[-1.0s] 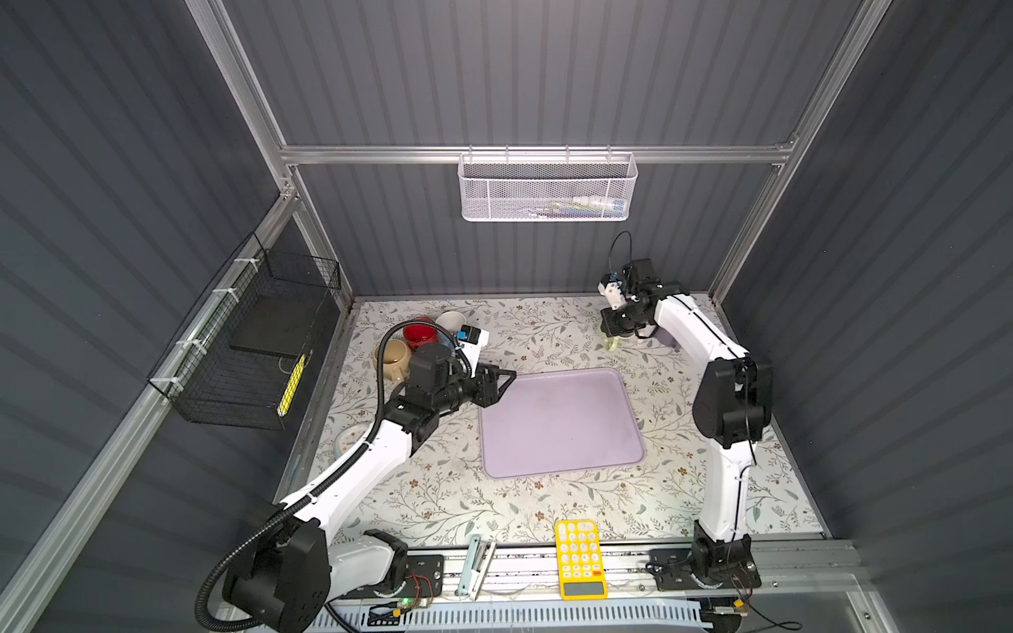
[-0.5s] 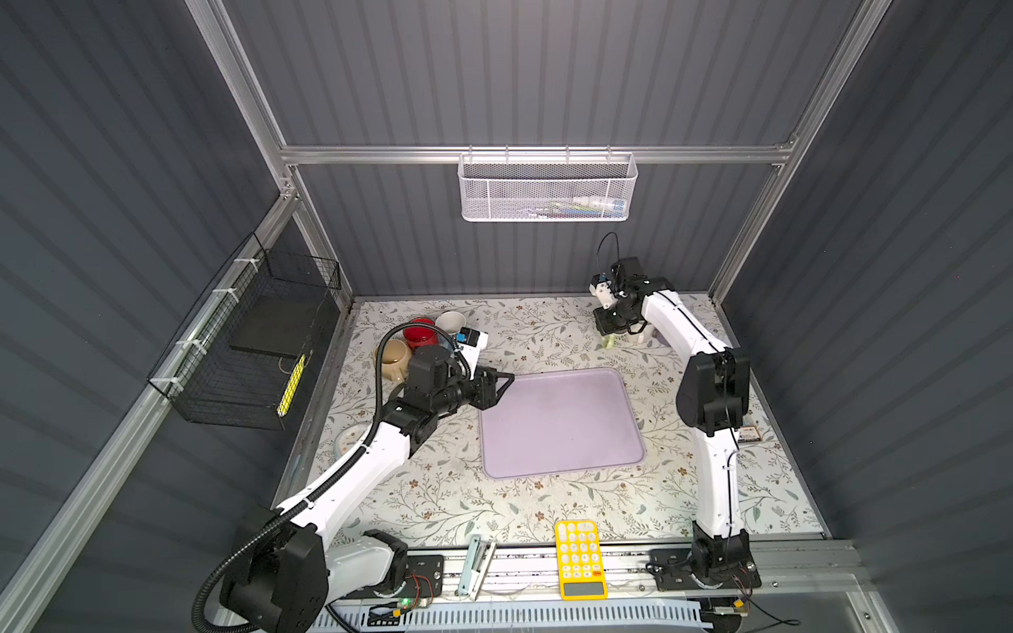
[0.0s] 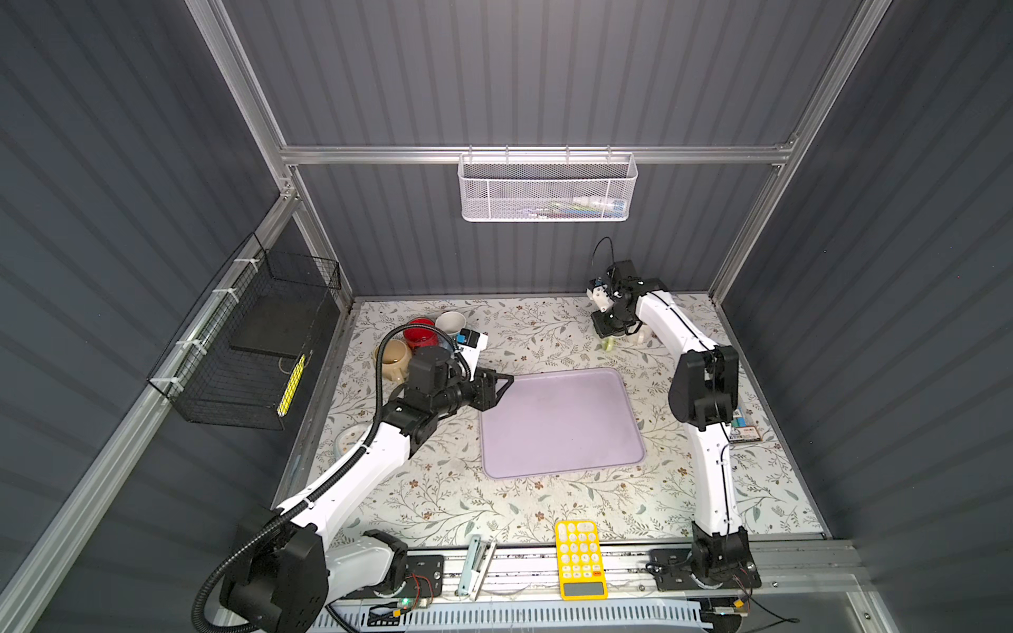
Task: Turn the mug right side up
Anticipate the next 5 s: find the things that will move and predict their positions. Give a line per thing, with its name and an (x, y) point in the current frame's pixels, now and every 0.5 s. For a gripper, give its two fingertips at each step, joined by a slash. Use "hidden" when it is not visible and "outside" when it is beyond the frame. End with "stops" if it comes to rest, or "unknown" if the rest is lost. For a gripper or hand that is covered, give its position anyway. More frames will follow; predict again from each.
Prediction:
robot's left gripper: (496, 373)/(512, 379) (494, 375)/(510, 380) (492, 377)/(509, 383) (490, 378)/(507, 383) (486, 375)/(504, 380) (478, 374)/(499, 380) (463, 368)/(488, 374) (427, 367)/(466, 369) (393, 386)/(433, 378) (381, 404)/(419, 394) (386, 395)/(423, 389)
robot's right gripper: (598, 330)/(600, 329) (595, 332)/(597, 331) (593, 326)/(598, 324) (589, 323)/(595, 320) (585, 321)/(593, 317) (589, 306)/(600, 302) (605, 312)/(623, 305) (640, 328)/(681, 321) (693, 369)/(739, 381) (682, 388)/(723, 401) (669, 376)/(709, 384)

